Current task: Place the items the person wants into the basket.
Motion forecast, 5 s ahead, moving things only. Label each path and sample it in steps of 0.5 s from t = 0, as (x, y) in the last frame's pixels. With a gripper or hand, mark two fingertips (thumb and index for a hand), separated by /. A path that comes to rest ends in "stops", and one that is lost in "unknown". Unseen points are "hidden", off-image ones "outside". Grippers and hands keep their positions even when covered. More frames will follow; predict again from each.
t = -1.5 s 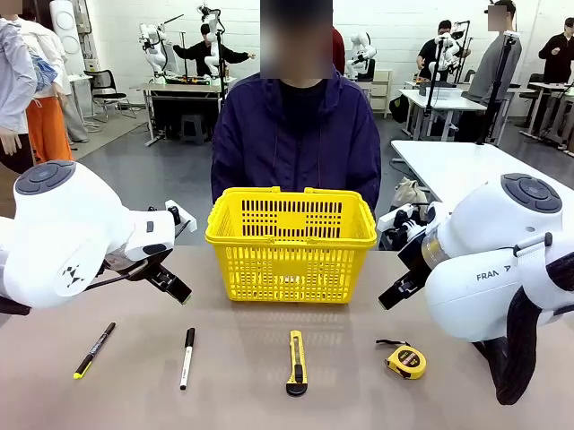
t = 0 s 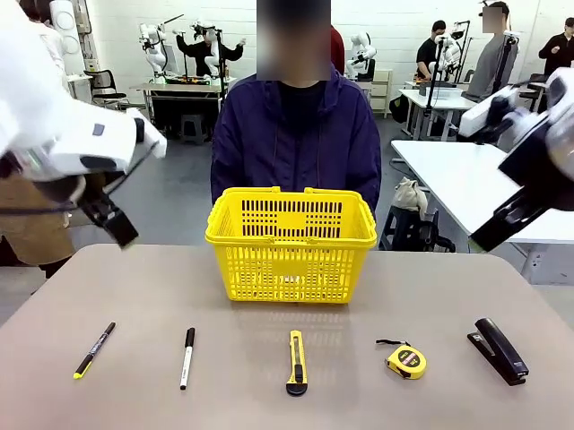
hand on the right: outside outside outside outside outside outside outside (380, 238)/(390, 245) (418, 194)/(431, 184) (394, 273)/(405, 300) (392, 267)/(407, 292)
robot's left gripper: (127, 243)/(93, 209) (127, 206)/(90, 175) (130, 207)/(97, 179) (26, 145)/(35, 143) outside outside outside stops
robot's right gripper: (518, 211)/(476, 244) (521, 195)/(478, 227) (520, 192)/(481, 224) (562, 186)/(570, 202) outside outside outside outside outside outside outside

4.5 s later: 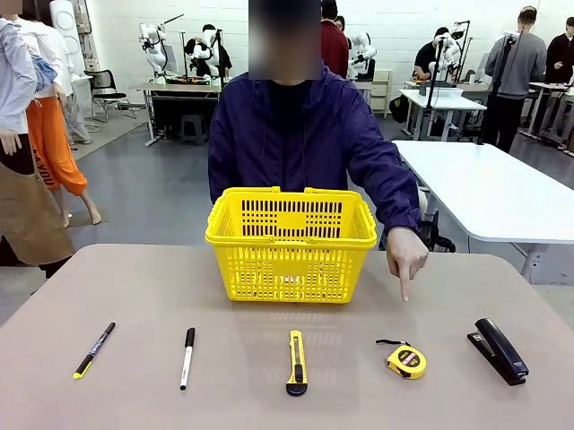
hand on the right: (394, 273)/(405, 300) (392, 267)/(407, 292) stops
robot's right gripper: outside outside (535, 229)/(517, 231) (479, 279)/(456, 298) (456, 296)/(428, 316) (457, 296)/(429, 316) (431, 330)/(402, 354) (425, 348)/(395, 372) (422, 348)/(392, 370) (421, 342)/(393, 364) (416, 346)/(390, 368)

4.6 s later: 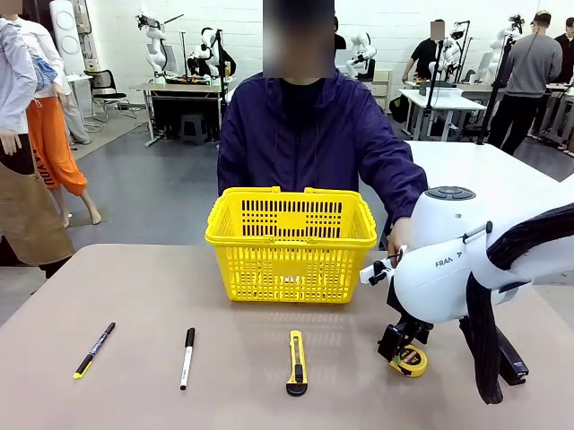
yellow tape measure: (408, 360) (409, 360) (410, 358) (415, 353) (421, 347) (436, 318) (401, 220) (337, 196) (320, 201) (320, 201) hidden
hand on the right: (393, 263)/(407, 289) (394, 263)/(408, 289) (395, 263)/(409, 289) (395, 260)/(409, 285) (395, 257)/(408, 281) (396, 250)/(407, 267) outside outside outside outside outside
robot's right gripper: (420, 343)/(392, 365) (415, 345)/(389, 368) (413, 344)/(387, 367) (404, 359)/(397, 365) (403, 361)/(402, 362) (435, 312)/(414, 331) (409, 192)/(385, 207) (331, 192)/(311, 203) (322, 196)/(302, 205) (322, 197)/(302, 207) (313, 218)/(296, 228)

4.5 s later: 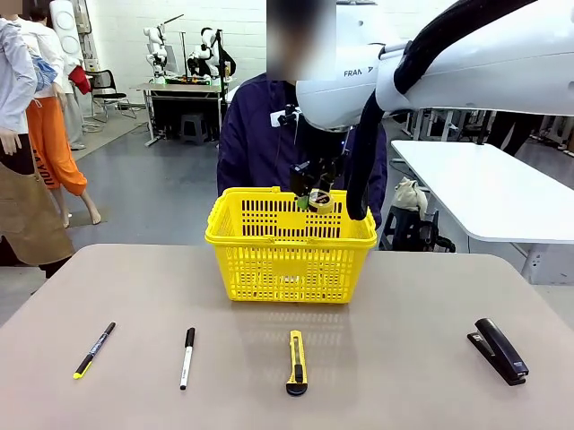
robot's right gripper: (322, 197)/(302, 207) (313, 218)/(296, 228) (307, 237)/(290, 247) (308, 230)/(287, 244) (309, 228)/(287, 243) (373, 178)/(345, 193) (455, 222)/(422, 236) (451, 230)/(419, 244) (452, 229)/(419, 243) (513, 192)/(483, 208) outside

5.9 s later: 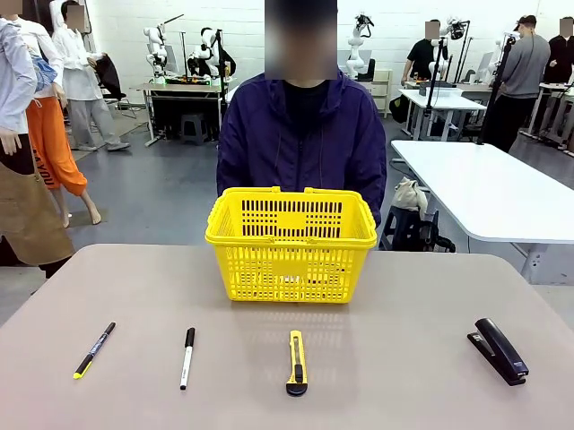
hand on the left: outside outside (185, 199)/(179, 208) (160, 227)/(149, 242) (126, 263)/(109, 288) (127, 263)/(110, 287) (132, 260)/(115, 283) (143, 255)/(126, 278) (144, 255)/(127, 277) (146, 254)/(129, 277) (148, 254)/(132, 275)
robot's left gripper: outside outside outside outside outside outside (45, 294)/(23, 271) (94, 289)/(62, 270) (97, 302)/(65, 287) (101, 302)/(69, 285) (107, 317)/(74, 302)

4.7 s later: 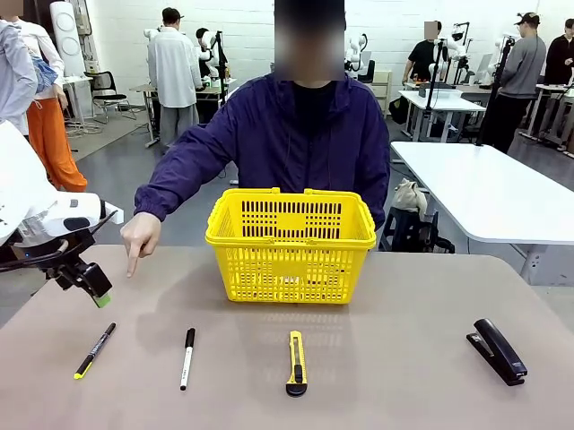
black and yellow highlighter pen: (95, 350) (95, 350) (95, 350) (95, 350) (95, 350) (94, 351) (91, 339) (76, 284) (65, 237) (69, 238) (73, 239)
hand on the left: (147, 254)/(129, 277) (161, 248)/(148, 266) (212, 224)/(208, 229) outside outside outside outside outside outside outside outside
robot's left gripper: (101, 303)/(69, 287) (111, 324)/(76, 311) (116, 339)/(79, 328) (116, 350)/(79, 337) (113, 350)/(86, 341) (106, 346)/(96, 342) (101, 342)/(98, 341) (84, 272)/(80, 269) (78, 232)/(73, 229) stops

